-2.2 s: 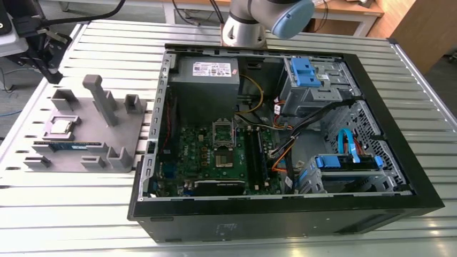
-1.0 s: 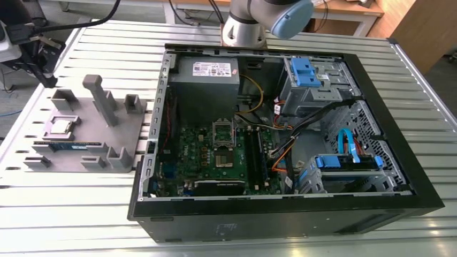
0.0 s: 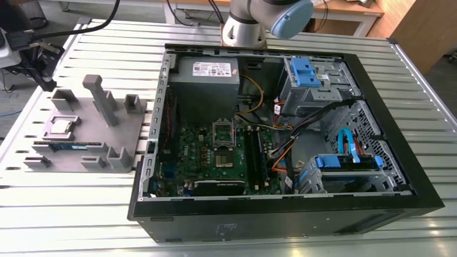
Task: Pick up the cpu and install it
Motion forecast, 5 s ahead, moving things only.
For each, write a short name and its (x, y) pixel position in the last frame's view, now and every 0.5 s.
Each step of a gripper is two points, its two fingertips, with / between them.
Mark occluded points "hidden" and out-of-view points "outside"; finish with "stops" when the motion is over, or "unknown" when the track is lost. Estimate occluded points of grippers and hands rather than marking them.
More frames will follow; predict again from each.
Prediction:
gripper: (56, 94)/(55, 94) (57, 95)/(56, 95) (57, 95)/(57, 95) (58, 97)/(57, 97) (59, 99)/(59, 99) (58, 101)/(58, 101) (57, 103)/(56, 103) (56, 105)/(56, 105) stops

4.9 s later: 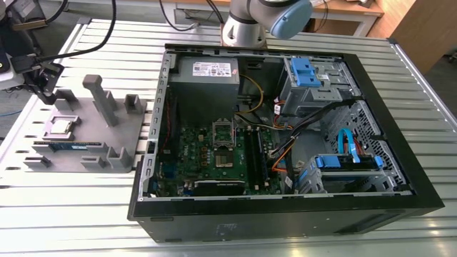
gripper: (56, 107)/(56, 107) (56, 108)/(55, 108) (56, 110)/(55, 110) (57, 113)/(57, 113) (57, 115)/(57, 115) (59, 118)/(59, 118) (60, 121)/(60, 121) (61, 123)/(61, 123) (62, 124)/(62, 124) stops

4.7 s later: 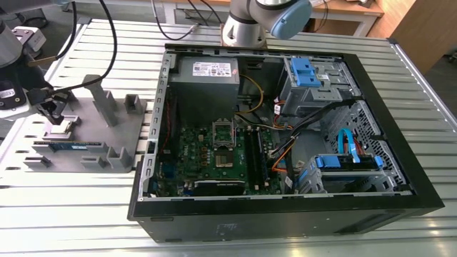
gripper: (64, 126)/(64, 126) (64, 127)/(64, 127) (64, 127)/(64, 127) (67, 127)/(60, 126) (71, 127)/(56, 126) (74, 126)/(52, 125) (75, 128)/(53, 127) (77, 130)/(55, 129) stops

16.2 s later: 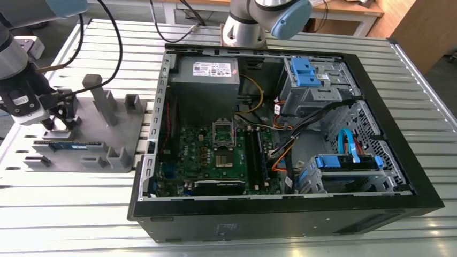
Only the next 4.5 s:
silver CPU chip: (61, 125) (61, 125) (61, 125) (59, 123) (58, 122) (56, 120) stops
gripper: (75, 130)/(58, 131) (75, 130)/(58, 131) (75, 130)/(58, 131) (74, 129)/(57, 130) (73, 127)/(55, 128) (71, 125)/(53, 126) stops

